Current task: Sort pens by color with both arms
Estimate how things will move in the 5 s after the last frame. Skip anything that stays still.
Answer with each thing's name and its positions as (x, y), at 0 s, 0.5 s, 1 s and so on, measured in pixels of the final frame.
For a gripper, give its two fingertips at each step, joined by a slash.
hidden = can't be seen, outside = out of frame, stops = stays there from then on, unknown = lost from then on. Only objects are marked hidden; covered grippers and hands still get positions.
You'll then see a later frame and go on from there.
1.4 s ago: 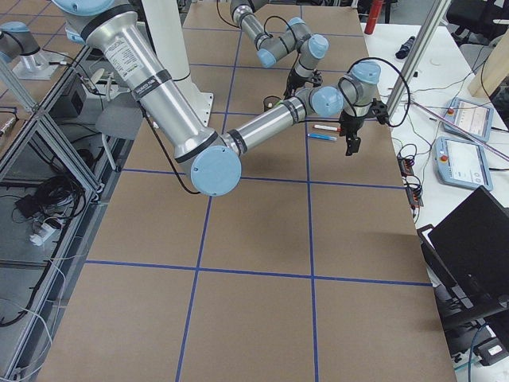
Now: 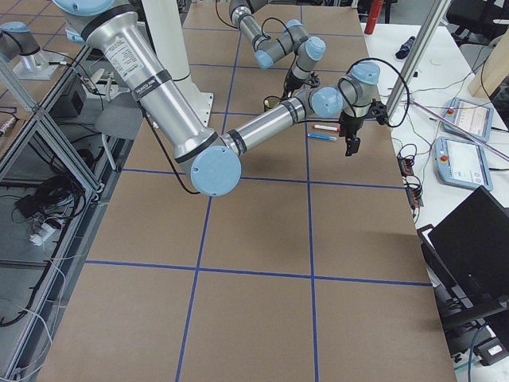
green highlighter pen: (274, 107) (274, 101) (275, 95) (281, 86) (293, 76) (302, 68) hidden hidden hidden hidden hidden
robot's left gripper: (281, 102)/(280, 104) (281, 100)/(280, 102) (281, 91)/(281, 93) (286, 70)/(286, 72) (294, 56)/(294, 57) (310, 53)/(310, 54) (322, 62)/(323, 63) (335, 78)/(336, 79) (341, 89)/(342, 90) (339, 98)/(340, 99) (335, 102)/(336, 103)

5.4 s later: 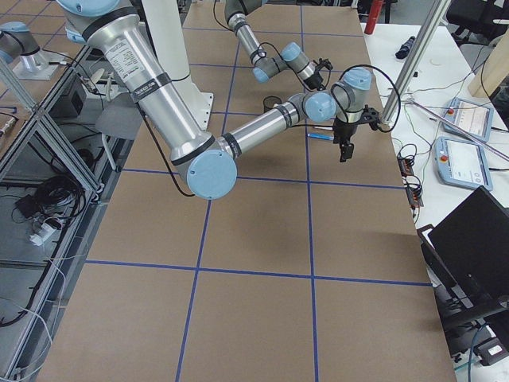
robot's left gripper: (333, 104)/(334, 105) (331, 103)/(333, 106) (331, 99)/(332, 104) (321, 92)/(322, 100) (307, 75)/(307, 83) (302, 49)/(299, 58) (300, 40)/(296, 48) (295, 34)/(290, 42) stops
robot's right gripper: (335, 144)/(342, 161) (335, 144)/(342, 161) (335, 143)/(342, 160) (336, 138)/(342, 155) (331, 122)/(335, 139) (317, 102)/(317, 118) (307, 86)/(305, 100) (295, 88)/(295, 100) (282, 90)/(283, 101) (281, 97)/(284, 104) (278, 101)/(282, 107)

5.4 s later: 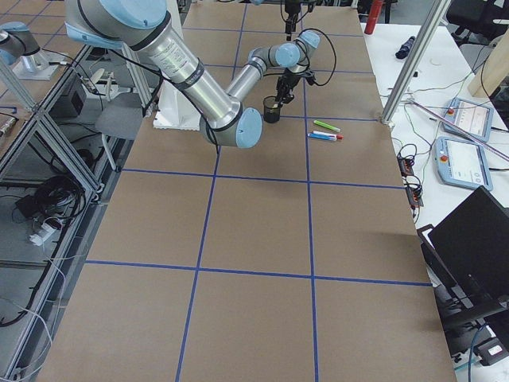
yellow highlighter pen: (272, 111) (272, 111) (272, 110) (272, 110) (272, 107) (271, 103) (270, 95) (277, 89) (289, 83) (307, 89) (326, 96)
robot's right gripper: (276, 101)/(279, 107) (275, 102)/(277, 107) (274, 103)/(276, 107) (274, 103)/(275, 106) (273, 99)/(274, 102) (271, 94)/(273, 96) (268, 85)/(270, 87) (273, 76)/(274, 78) (285, 73)/(285, 75) (304, 77)/(303, 79) (320, 87)/(318, 88)

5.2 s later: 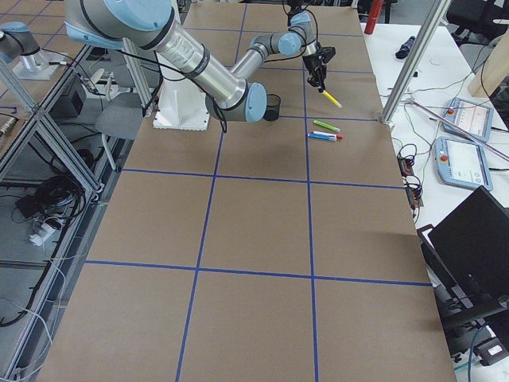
yellow highlighter pen: (332, 99) (334, 104) stops
robot's left gripper: (296, 26)/(291, 34) (296, 26)/(291, 34) (296, 26)/(291, 34) (296, 26)/(291, 34) (296, 25)/(292, 33) (300, 18)/(296, 27) (308, 2)/(304, 11) outside outside outside outside
robot's right gripper: (323, 91)/(321, 93) (328, 99)/(326, 101) (327, 100)/(323, 103) (329, 92)/(319, 102) (334, 84)/(325, 94) (339, 89)/(335, 101) (343, 113)/(344, 129) (344, 154)/(352, 174) (327, 207)/(340, 231) (302, 244)/(314, 272) (288, 259)/(297, 289)

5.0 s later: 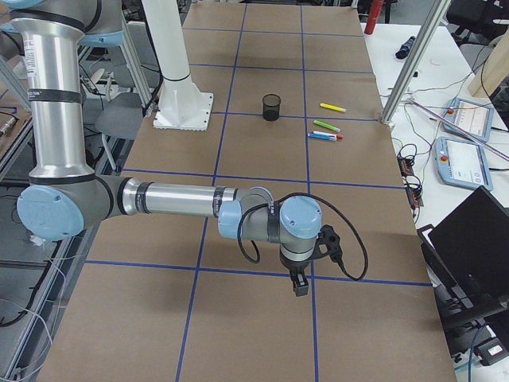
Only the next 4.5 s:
robot's right gripper: (288, 259)/(297, 289) (291, 256)/(297, 286) (292, 255)/(297, 285) (292, 252)/(297, 282) (295, 246)/(298, 275) (295, 244)/(298, 273) (295, 242)/(298, 272) (294, 241)/(298, 270) stops

